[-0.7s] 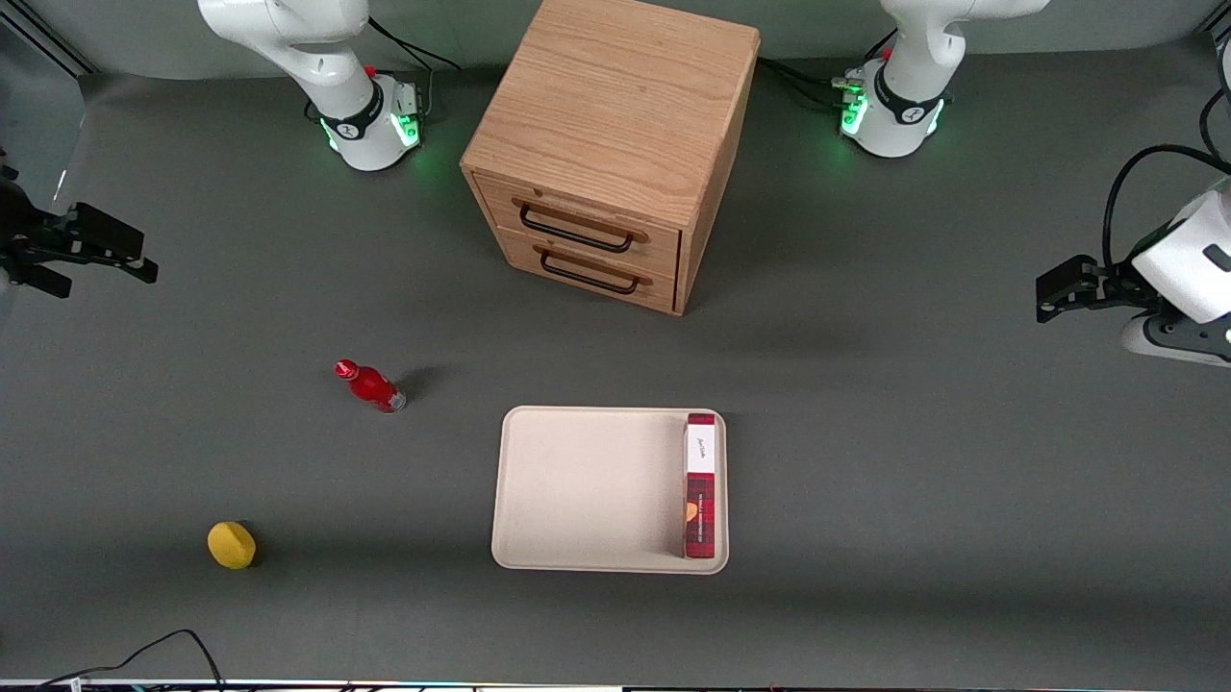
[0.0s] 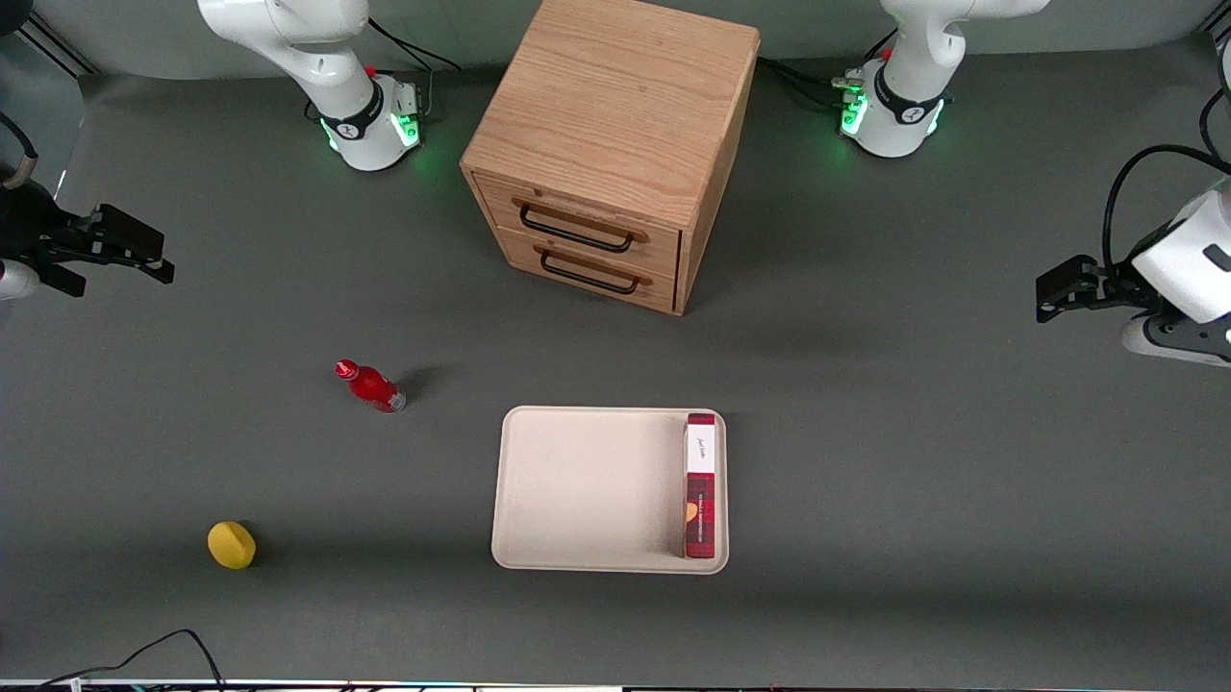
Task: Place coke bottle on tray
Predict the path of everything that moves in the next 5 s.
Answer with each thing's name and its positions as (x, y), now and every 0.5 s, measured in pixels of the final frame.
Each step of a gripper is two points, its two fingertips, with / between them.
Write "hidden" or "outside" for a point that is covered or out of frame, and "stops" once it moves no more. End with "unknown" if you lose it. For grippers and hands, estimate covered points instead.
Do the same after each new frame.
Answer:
red coke bottle: (373, 386) (373, 386) (373, 386) (373, 386) (373, 386) (372, 385) (370, 384) (344, 368) (275, 330) (297, 338) (415, 409)
gripper: (88, 289)/(169, 278) (153, 337)/(226, 325) (235, 373)/(299, 361) (290, 382)/(348, 369) (318, 383)/(372, 370) (327, 383)/(373, 372) (343, 381)/(361, 377) (315, 366)/(334, 362) (215, 317)/(238, 314) (221, 323)/(244, 321) (393, 406)/(416, 403)

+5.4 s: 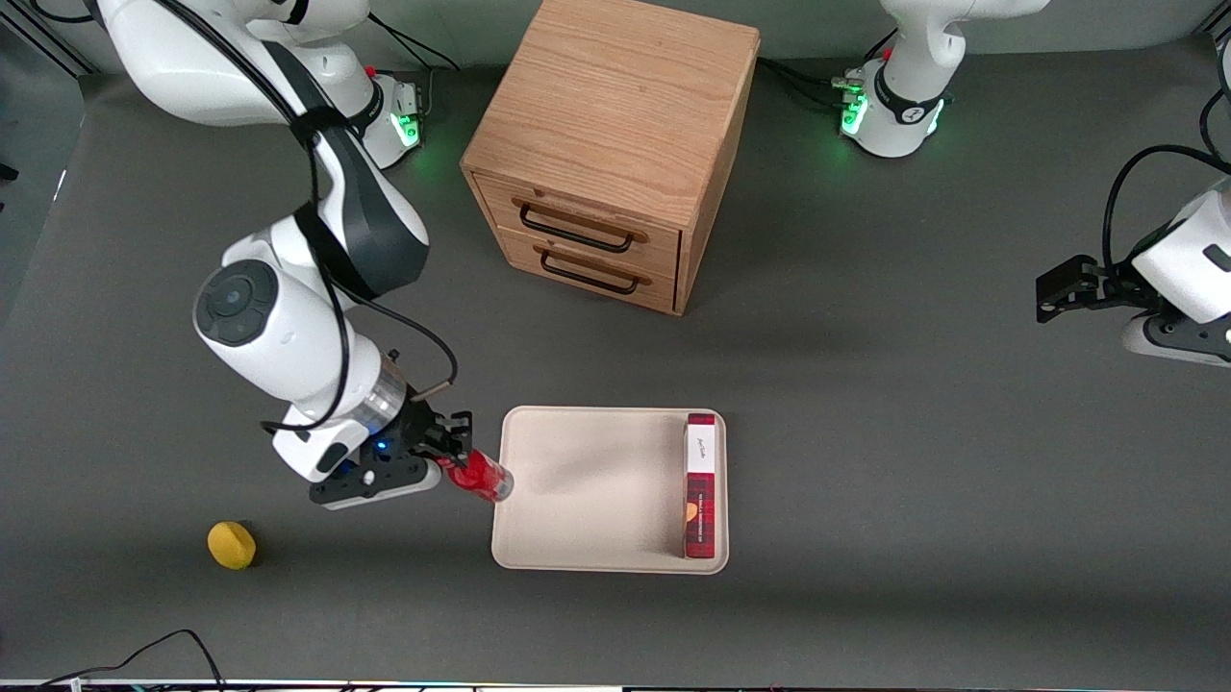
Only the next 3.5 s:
red coke bottle: (477, 475) (512, 508) (522, 516) stops
gripper: (442, 468)/(464, 463) (480, 503)/(500, 497) (498, 505)/(518, 498) (491, 511)/(517, 503) (447, 518)/(508, 500) (332, 442)/(399, 429) (198, 351)/(269, 350) (112, 326)/(188, 328)

